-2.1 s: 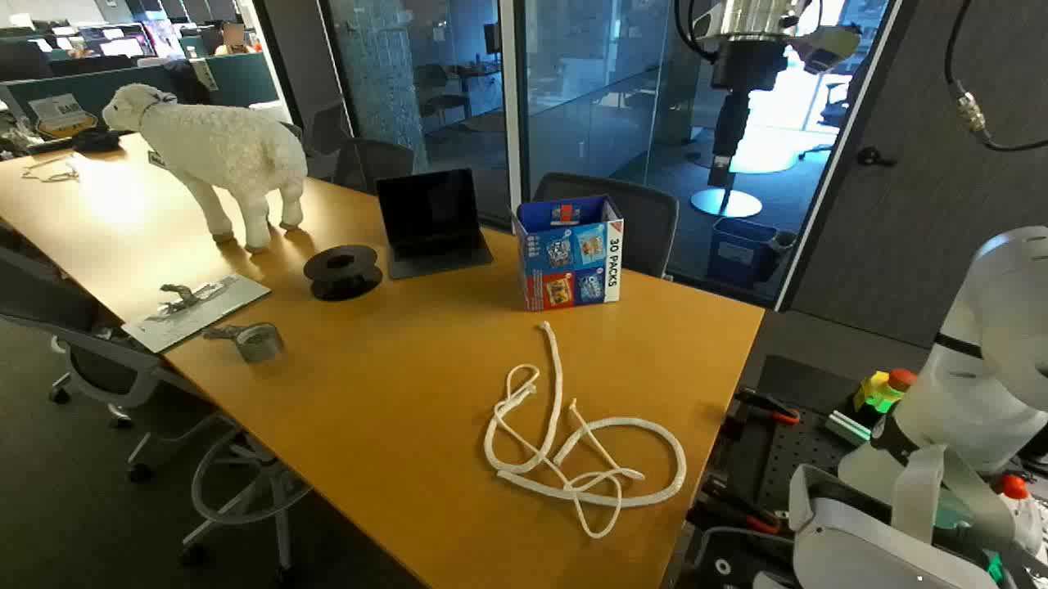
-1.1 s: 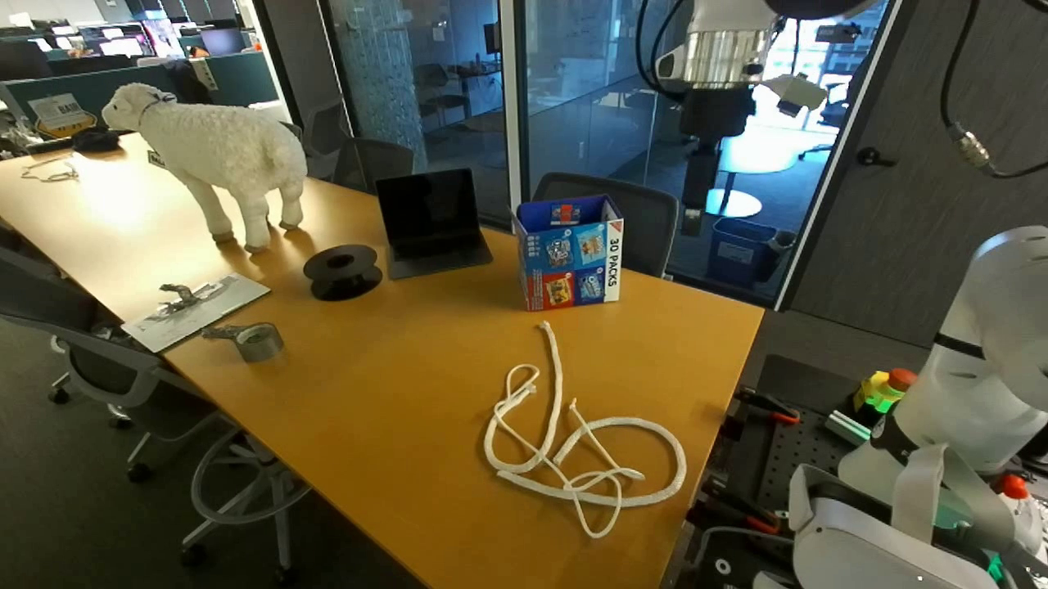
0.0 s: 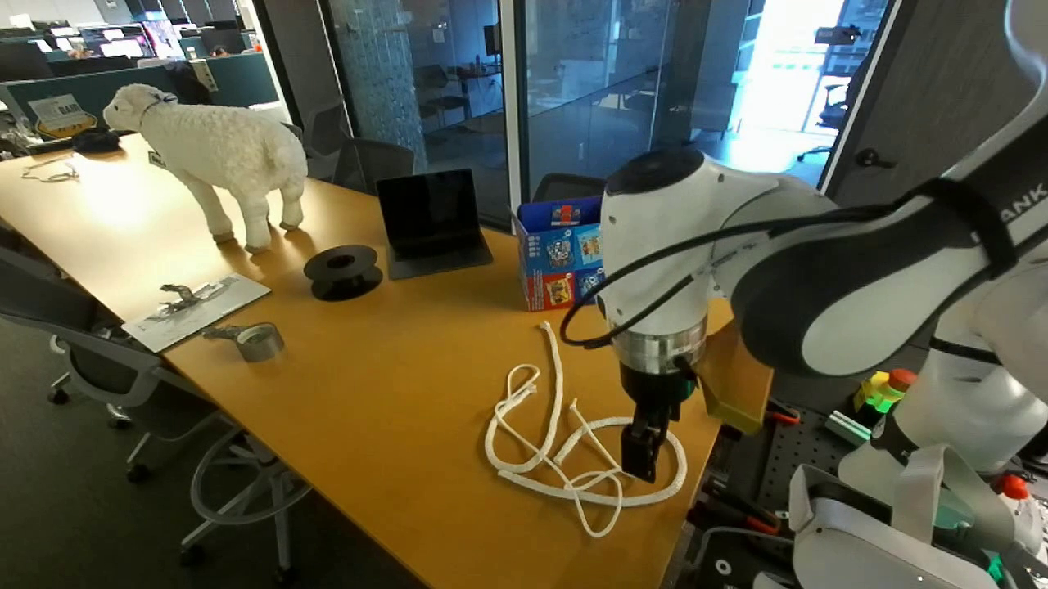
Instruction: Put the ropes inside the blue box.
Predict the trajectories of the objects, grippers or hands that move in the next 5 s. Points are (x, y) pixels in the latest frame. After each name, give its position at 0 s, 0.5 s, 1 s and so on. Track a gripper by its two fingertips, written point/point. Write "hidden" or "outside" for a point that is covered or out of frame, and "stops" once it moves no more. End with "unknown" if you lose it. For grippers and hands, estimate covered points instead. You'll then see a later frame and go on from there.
thin white rope: (570, 455) (570, 455) (570, 455) (570, 455) (570, 455) (570, 455) (570, 455) (571, 454) (576, 447) (580, 370) (584, 282)
thick white rope: (601, 465) (601, 465) (601, 465) (601, 465) (601, 465) (601, 465) (601, 465) (602, 464) (605, 459) (604, 387) (603, 305)
gripper: (668, 416)/(646, 472) (655, 465)/(634, 523) (610, 459)/(594, 513) (584, 466)/(568, 518) (580, 470)/(564, 518) (571, 467)/(548, 509) (575, 469)/(550, 507) (571, 479)/(558, 499) (570, 479)/(567, 483) (567, 368)/(564, 372) (579, 231)/(575, 234)

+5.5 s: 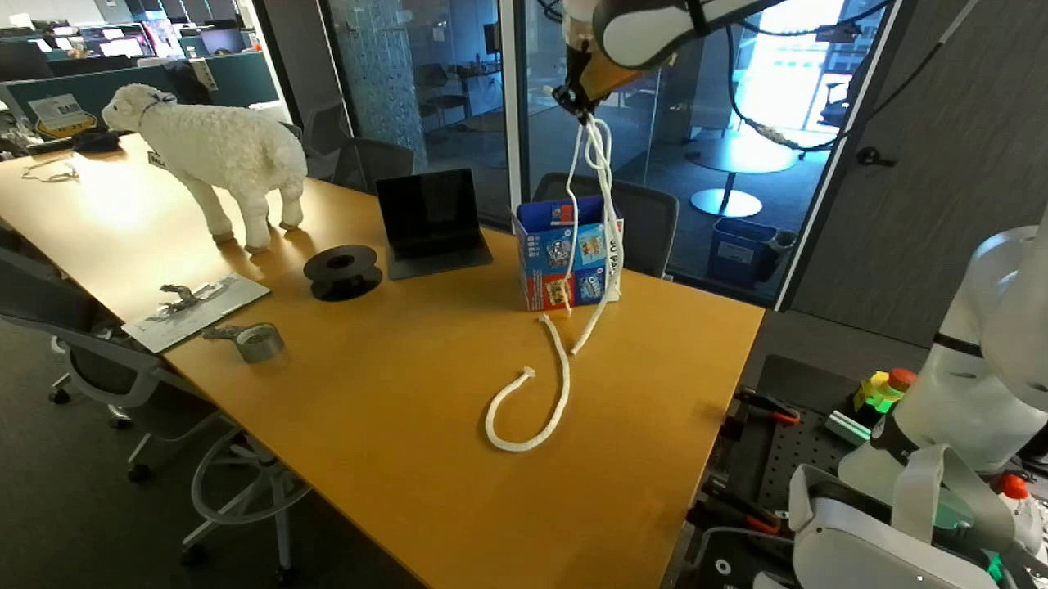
thin white rope: (588, 200) (599, 121) (602, 83) (601, 66) (598, 70) (596, 75) (585, 93) (572, 112) (557, 141) (552, 171) (551, 197)
thick white rope: (601, 229) (602, 141) (602, 102) (601, 88) (598, 90) (596, 92) (583, 108) (570, 131) (554, 161) (548, 189) (546, 213)
gripper: (587, 117)/(583, 119) outside outside outside outside outside outside (570, 18)/(565, 20) (553, 68)/(548, 69) (549, 106)/(544, 108) (546, 149)/(542, 150)

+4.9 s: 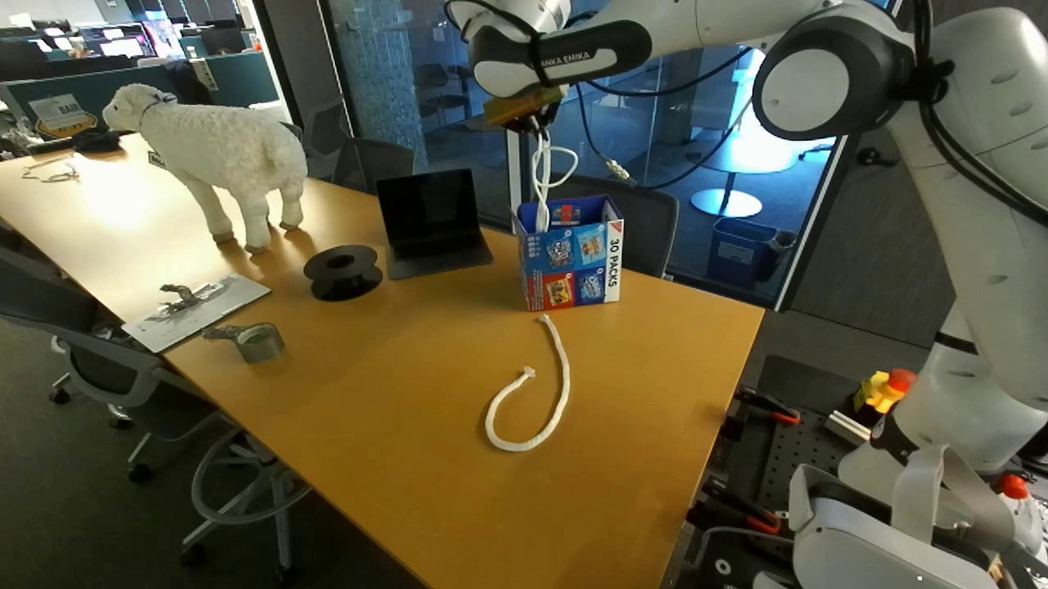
thin white rope: (549, 193) (556, 208) (564, 223) (565, 231) (562, 233) (560, 241) (560, 250) (563, 255) hidden hidden hidden
thick white rope: (544, 209) (551, 221) (559, 233) (560, 239) (557, 241) (557, 248) (559, 254) (563, 257) hidden hidden hidden
gripper: (546, 136)/(541, 138) (557, 184)/(553, 185) (573, 199)/(569, 201) (568, 171)/(564, 172) (563, 182)/(559, 183) (558, 203)/(554, 205) (553, 210)/(549, 212) (557, 209)/(535, 220) (546, 208)/(512, 227) (559, 244)/(527, 269) (524, 330)/(503, 366)

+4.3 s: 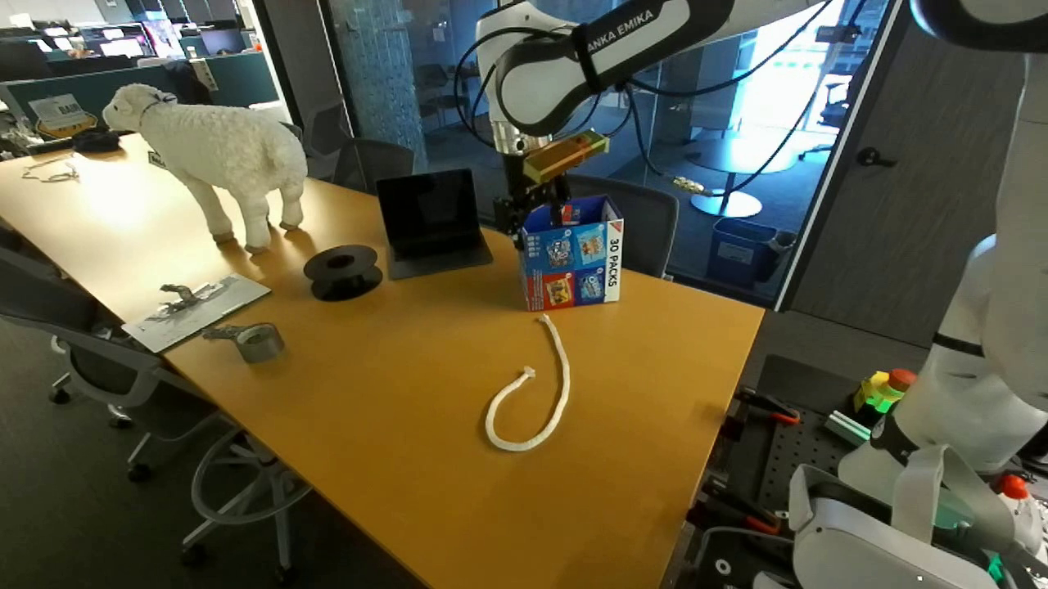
thick white rope: (530, 394) (530, 394) (530, 394) (530, 394) (530, 394) (530, 394) (530, 394) (533, 384) (540, 352) (548, 320) (565, 244)
gripper: (557, 226)/(523, 248) (537, 303)/(512, 337) (507, 371)/(495, 410) (511, 428)/(518, 469) (527, 402)/(541, 440) (529, 415)/(544, 452) (532, 417)/(544, 455) (534, 427)/(540, 450) (534, 432)/(535, 436) (537, 342)/(537, 346) (552, 211)/(550, 215)

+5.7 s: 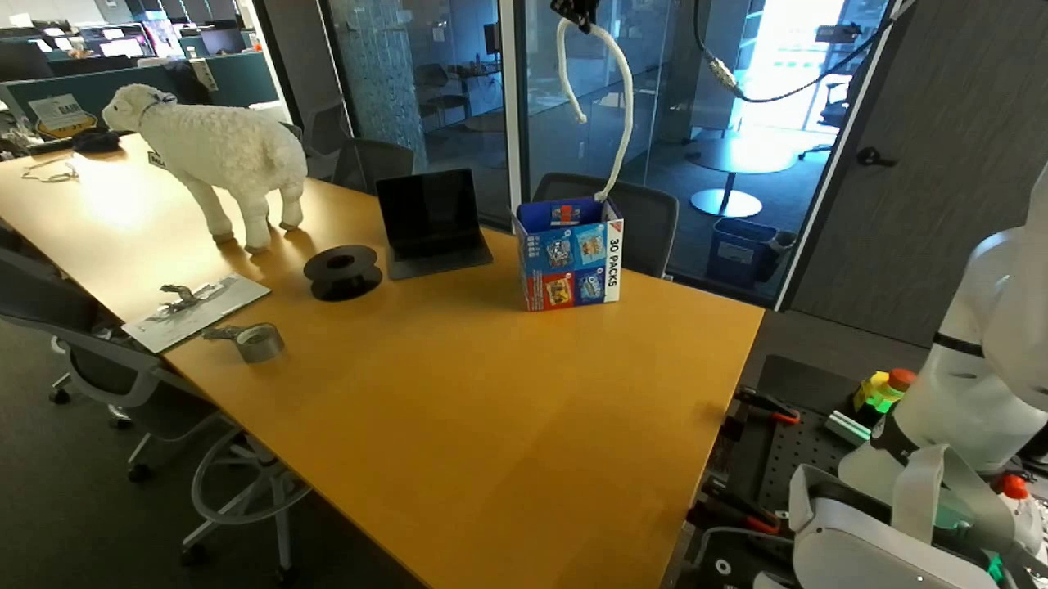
thick white rope: (598, 100) (584, 121) (570, 142) (562, 164) (555, 180) (552, 179) (553, 176) (555, 200) (555, 214) hidden hidden
gripper: (590, 23)/(586, 27) (575, 28)/(571, 32) (561, 83)/(557, 86) (555, 116)/(551, 118) (550, 137)/(547, 140) (547, 137)/(545, 139) (554, 129)/(552, 130) (555, 156)/(553, 159) (559, 174)/(555, 178) (586, 170)/(578, 187) (661, 159)/(649, 182)

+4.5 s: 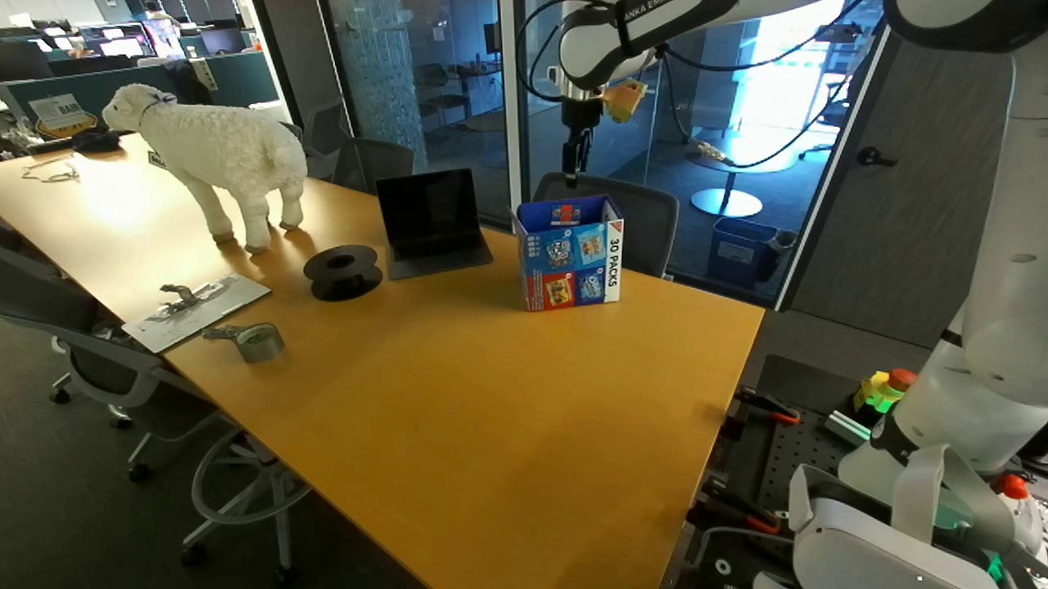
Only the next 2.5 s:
gripper: (582, 170)/(574, 186) (656, 160)/(645, 183) (693, 145)/(682, 164) (751, 126)/(763, 147) (769, 187)/(783, 228) (769, 211)/(778, 254)

